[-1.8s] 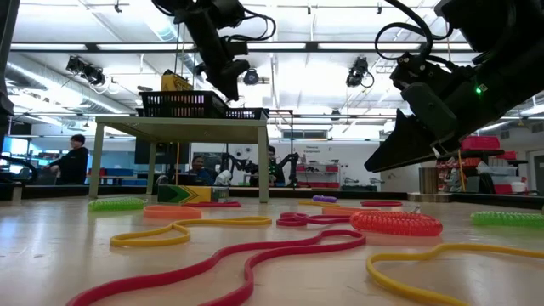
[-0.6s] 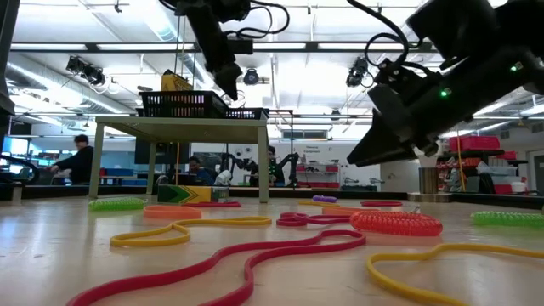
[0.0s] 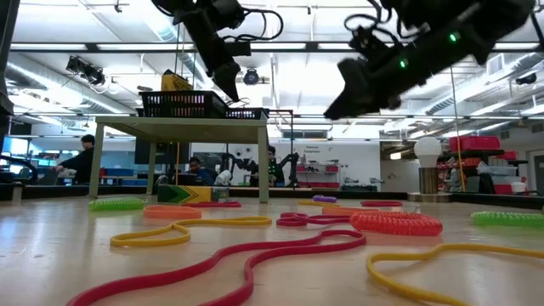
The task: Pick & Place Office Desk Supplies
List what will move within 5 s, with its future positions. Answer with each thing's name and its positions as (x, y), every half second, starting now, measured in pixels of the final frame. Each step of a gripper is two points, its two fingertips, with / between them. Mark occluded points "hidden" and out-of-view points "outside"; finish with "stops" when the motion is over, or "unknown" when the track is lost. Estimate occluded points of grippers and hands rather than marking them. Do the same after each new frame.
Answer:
red rubber band: (237, 105) (243, 74) (280, 59) (293, 62) (292, 65) (289, 72) (280, 78) (250, 97) (245, 86) (236, 82) (234, 104)
robot's left gripper: (238, 99)/(238, 99) (244, 62)/(244, 62) (279, 52)/(279, 52) (294, 50)/(294, 50) (290, 56)/(290, 55) (281, 64)/(282, 59) (272, 74)/(272, 74) (252, 86)/(252, 86) (250, 67)/(250, 67) (240, 41)/(240, 41) (233, 88)/(234, 89)
robot's right gripper: (325, 115)/(329, 116) (322, 65)/(322, 66) (308, 42)/(314, 56) (300, 57)/(307, 68) (298, 59)/(298, 60) (298, 58)/(298, 58) (298, 58)/(298, 58) (300, 69)/(306, 75) (303, 78)/(307, 81) stops

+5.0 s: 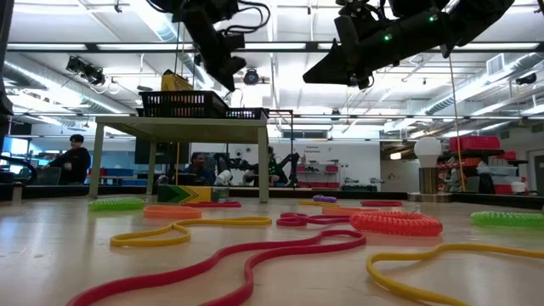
robot's left gripper: (233, 88)/(234, 89) (234, 82)/(238, 89) (233, 78)/(235, 87) (229, 95)/(231, 97) (223, 99)/(226, 100) (229, 84)/(237, 88) (230, 85)/(230, 88) (234, 82)/(237, 83) (219, 96)/(227, 97) (237, 87)/(242, 88) (246, 84)/(248, 84)

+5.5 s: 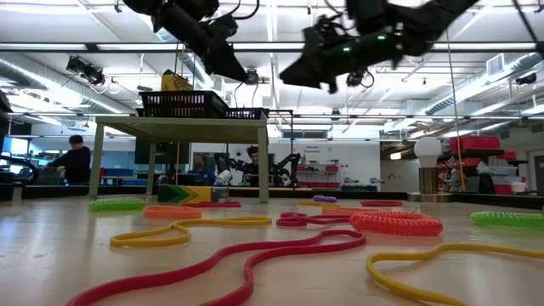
red rubber band: (245, 94) (246, 95) (249, 100) (251, 111) hidden hidden hidden hidden hidden hidden hidden
green spiral coil band: (117, 204) (117, 204) (117, 204) (117, 204) (117, 204) (117, 204) (117, 204) (117, 204) (117, 204) (117, 204) (97, 204)
robot's left gripper: (246, 79)/(248, 77) (249, 76)/(250, 74) (233, 76)/(235, 76) (217, 75)/(220, 75) (211, 76)/(214, 76) (210, 59)/(212, 56) (235, 58)/(235, 57) (233, 103)/(233, 102) (152, 163)/(147, 162) (123, 189)/(118, 194) (116, 211)/(113, 213)
robot's right gripper: (279, 77)/(283, 81) (252, 88)/(257, 90) (258, 86)/(259, 86) (250, 106)/(252, 107) (248, 99)/(261, 105) (292, 84)/(293, 84) (333, 86)/(334, 86) (345, 89)/(345, 89) (344, 84)/(344, 85) stops

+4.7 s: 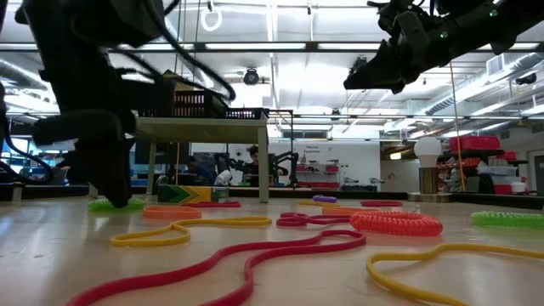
green spiral coil band: (117, 204) (84, 204) (173, 35) (208, 19) hidden hidden hidden hidden hidden hidden hidden
robot's left gripper: (127, 200)/(123, 208) (91, 201)/(90, 201) (182, 24)/(182, 23) (209, 24)/(210, 24) (183, 78)/(184, 78) (167, 107)/(170, 107) (157, 89)/(164, 90) (197, 44)/(198, 43) (216, 25)/(215, 24) (228, 70)/(227, 69) (234, 82)/(234, 81)
robot's right gripper: (344, 84)/(344, 84) (344, 84)/(344, 84) (344, 84)/(344, 84) (344, 84)/(344, 85) (343, 83)/(343, 84) (341, 79)/(341, 79) (341, 79)/(341, 79) (341, 79)/(341, 79) (343, 81)/(343, 81) (372, 102)/(372, 102) (339, 149)/(333, 149)

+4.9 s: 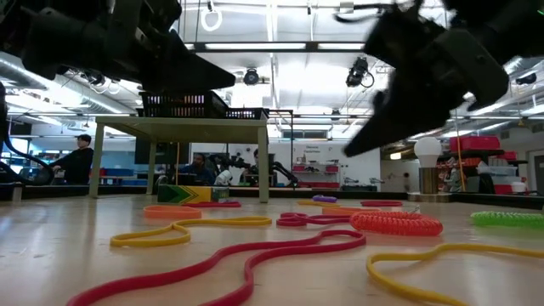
red rubber band: (313, 219) (313, 219) (313, 217) (313, 196) (297, 133) (281, 74) (254, 79) (256, 105) hidden hidden hidden
robot's right gripper: (350, 150)/(346, 151) (314, 205)/(301, 197) (306, 225)/(300, 221) (312, 179)/(312, 179) (307, 90)/(307, 90) (284, 63)/(284, 63) (258, 74)/(258, 74) (253, 99)/(253, 99) (245, 97)/(252, 98) (286, 65)/(287, 65) (320, 82)/(320, 82)

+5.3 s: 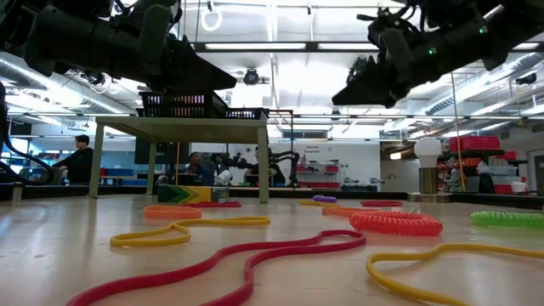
robot's left gripper: (235, 82)/(235, 82) (257, 80)/(258, 79) (231, 111)/(231, 111) (215, 143)/(216, 143) (193, 160)/(195, 163) (198, 171)/(198, 171) (201, 181)/(201, 181) (202, 189)/(202, 190) (201, 176)/(200, 178) (156, 178)/(156, 181) (145, 201)/(145, 201)

